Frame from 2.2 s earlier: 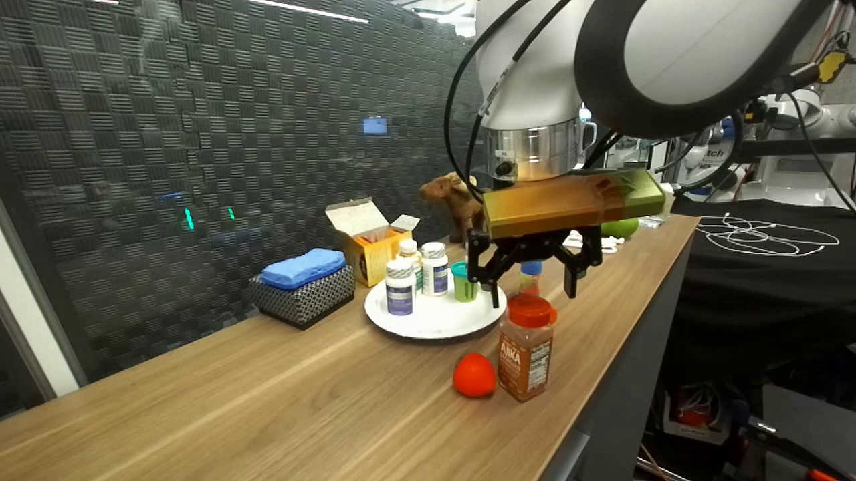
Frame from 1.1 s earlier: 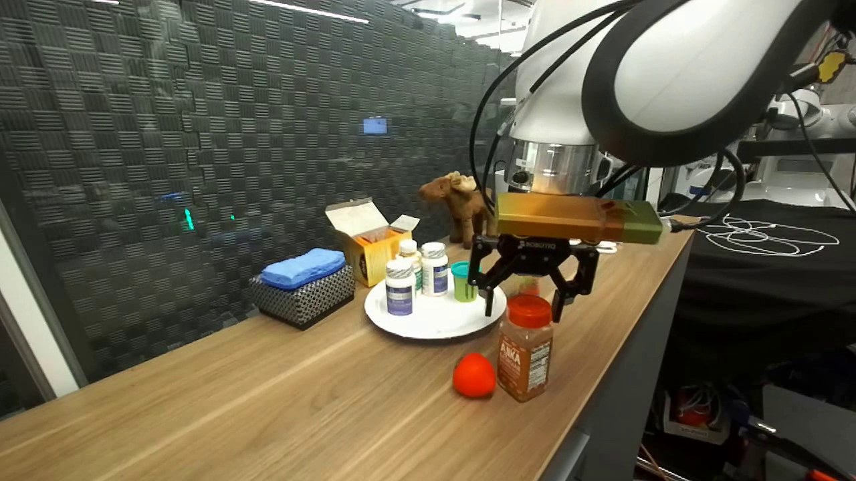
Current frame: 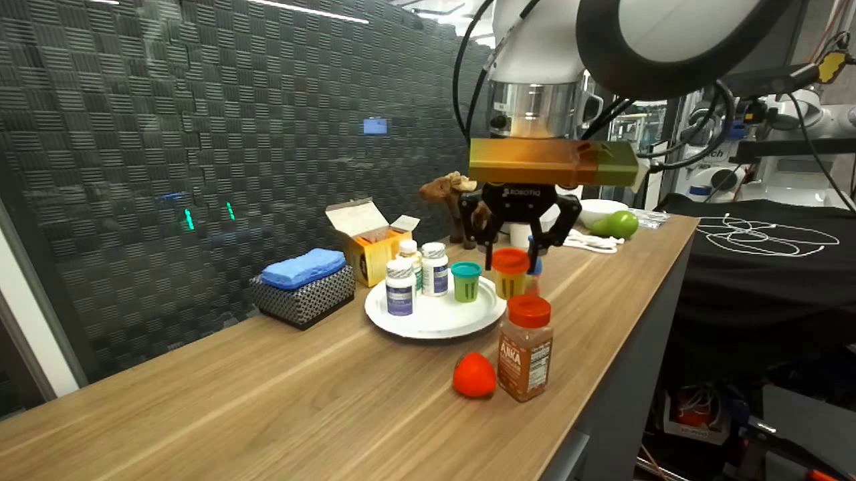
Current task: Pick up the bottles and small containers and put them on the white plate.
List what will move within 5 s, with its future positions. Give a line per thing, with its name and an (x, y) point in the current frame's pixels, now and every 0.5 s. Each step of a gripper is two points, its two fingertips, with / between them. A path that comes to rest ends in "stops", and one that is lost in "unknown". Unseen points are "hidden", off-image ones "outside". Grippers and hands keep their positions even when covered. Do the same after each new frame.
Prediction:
yellow tub with orange lid: (510, 273) (473, 283) (439, 296) (424, 308) stops
gripper: (527, 270)/(490, 268) (490, 264)/(456, 262) (454, 293)/(420, 292) (438, 306)/(404, 305) (449, 291)/(393, 293) (475, 280)/(406, 292) (517, 253)/(440, 275) (544, 277)/(476, 301) (559, 282)/(505, 305) (529, 279)/(473, 294) (524, 284)/(465, 299)

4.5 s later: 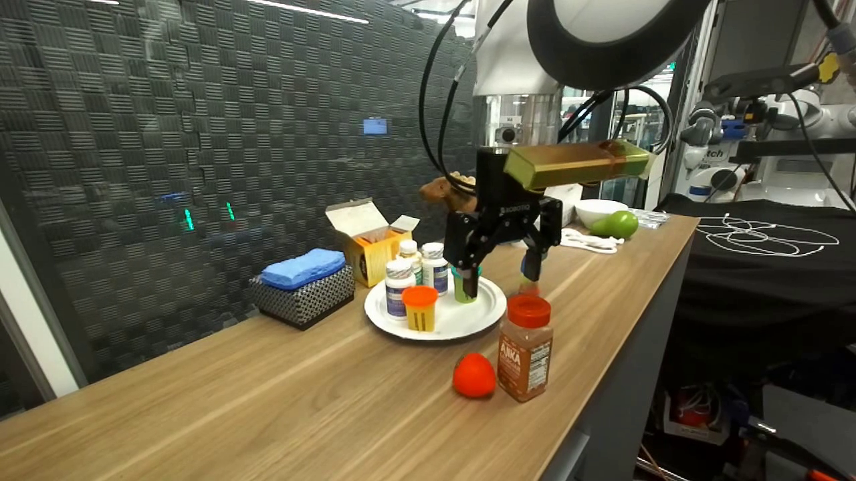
spice jar with red lid: (526, 349) (525, 352) (524, 356) (523, 359) (524, 359) (524, 359) (523, 359) (518, 357) (504, 308) (496, 273) (485, 263)
red toy strawberry: (473, 375) (473, 375) (473, 375) (473, 375) (473, 375) (473, 375) (473, 375) (473, 375) (448, 361) (424, 351) (433, 354)
gripper: (528, 279)/(473, 295) (525, 285)/(465, 299) (529, 314)/(458, 336) (541, 319)/(464, 341) (563, 324)/(484, 346) (565, 318)/(484, 338) (550, 332)/(500, 342) (545, 335)/(498, 341) (529, 288)/(482, 288) (520, 258)/(479, 257) (501, 253)/(468, 250)

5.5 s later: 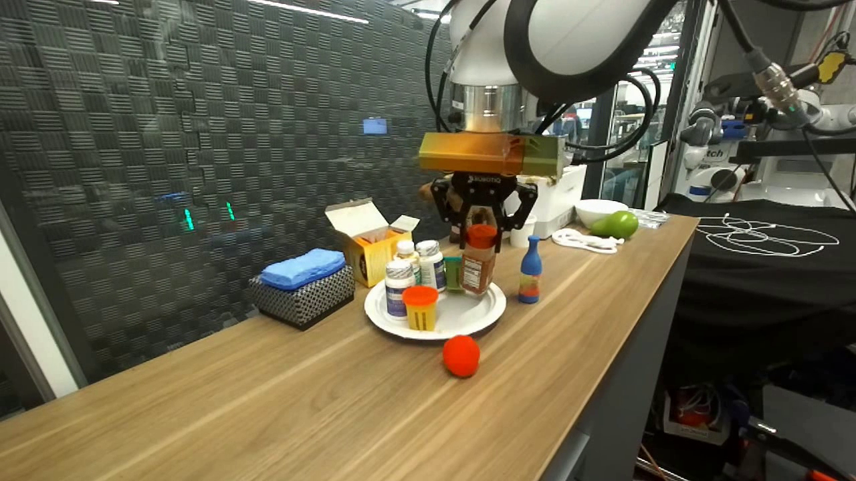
spice jar with red lid: (477, 259) (469, 267) (458, 269) (445, 266) (433, 267) (425, 270) (425, 270) (425, 270) hidden hidden hidden
red toy strawberry: (460, 355) (447, 353) (443, 355) stops
gripper: (495, 249)/(464, 246) (490, 256)/(459, 254) (478, 260)/(447, 259) (461, 253)/(432, 252) (447, 258)/(417, 259) (454, 255)/(406, 259) (452, 244)/(391, 250) (452, 298)/(385, 316) (480, 334)/(419, 357) (479, 346)/(417, 367) (465, 357)/(420, 370)

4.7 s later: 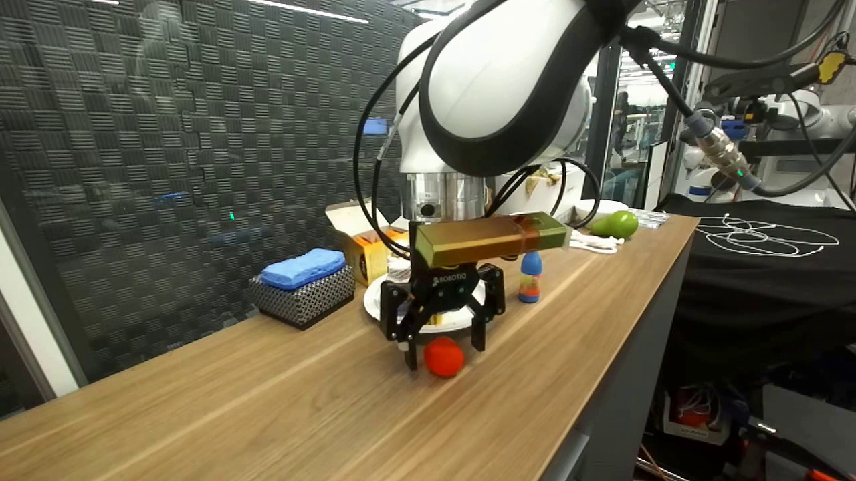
red toy strawberry: (443, 357) (441, 361) (452, 344) (473, 310) (486, 293) (476, 296) (466, 301) (454, 304) (446, 294) stops
gripper: (476, 349)/(414, 367) (460, 365)/(424, 375) (464, 352)/(427, 361) (496, 316)/(460, 321) (502, 297)/(470, 299) (494, 303)/(463, 303) (481, 308)/(450, 308) (478, 308)/(437, 309) (488, 295)/(431, 295) (529, 256)/(466, 259) (559, 232)/(495, 241)

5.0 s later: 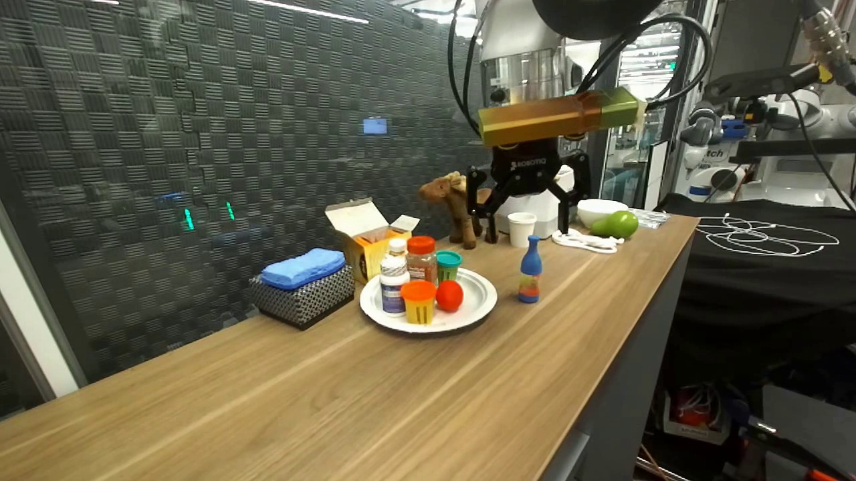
blue toy bottle: (530, 270) (530, 270) (530, 270) (530, 270) (530, 270) (521, 260) (495, 243) (474, 249) (460, 267) (458, 274) (459, 275)
gripper: (559, 232)/(495, 241) (562, 227)/(501, 235) (558, 238)/(500, 243) (546, 249)/(516, 250) (537, 250)/(525, 250) (533, 245)/(521, 245) (500, 216)/(489, 216) (483, 232)/(472, 231) (467, 247)/(455, 247) (466, 255)/(454, 256) (481, 241)/(440, 242)

